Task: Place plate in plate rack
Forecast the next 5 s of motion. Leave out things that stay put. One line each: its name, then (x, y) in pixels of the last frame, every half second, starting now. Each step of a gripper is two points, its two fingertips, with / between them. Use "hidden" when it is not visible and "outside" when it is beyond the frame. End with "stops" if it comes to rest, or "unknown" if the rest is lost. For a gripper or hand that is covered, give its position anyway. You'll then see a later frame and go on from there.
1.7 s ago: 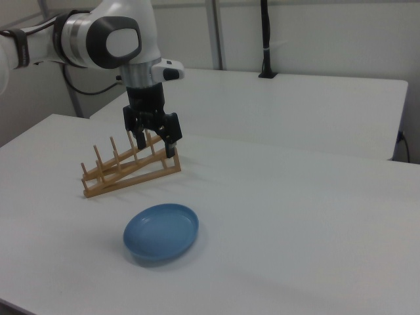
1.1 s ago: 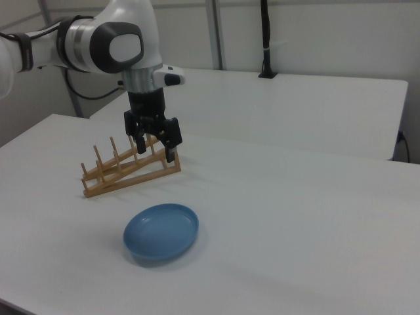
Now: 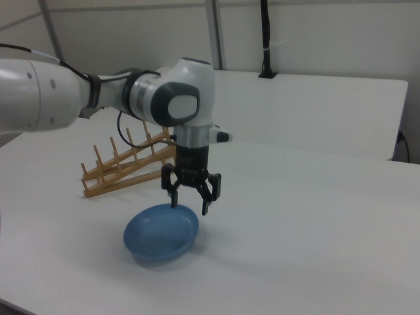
blue plate: (161, 232) (161, 232) (161, 229) (162, 225) (163, 222) (163, 222) (163, 222) (162, 221) (161, 218) (157, 209) (154, 200)
gripper: (205, 214)/(177, 207) (207, 231)/(187, 227) (197, 234)/(188, 232) (195, 225)/(191, 225) (193, 161)/(193, 161) (185, 151)/(182, 151) (212, 205)/(189, 203) (210, 222)/(193, 220) (197, 220)/(194, 220) (196, 214)/(193, 214) (189, 197)/(187, 196)

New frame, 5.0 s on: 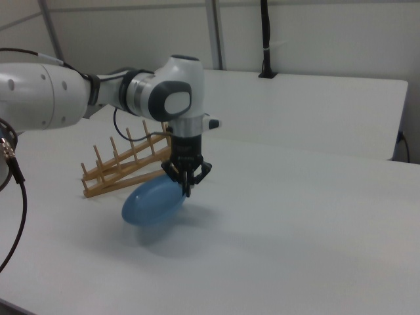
blue plate: (154, 200) (148, 145) (135, 111) (113, 109) (91, 107) (83, 115) (88, 131) (89, 141) (87, 146) (87, 150) (88, 153)
gripper: (189, 197)/(187, 196) (195, 151)/(193, 151) (159, 88)/(157, 88) (111, 68)/(110, 68) (89, 78)/(88, 79) (91, 94)/(90, 95) (93, 111)/(92, 112) (92, 119)/(91, 121) (88, 123)/(88, 125) (85, 131)/(84, 132) (90, 135)/(89, 136)

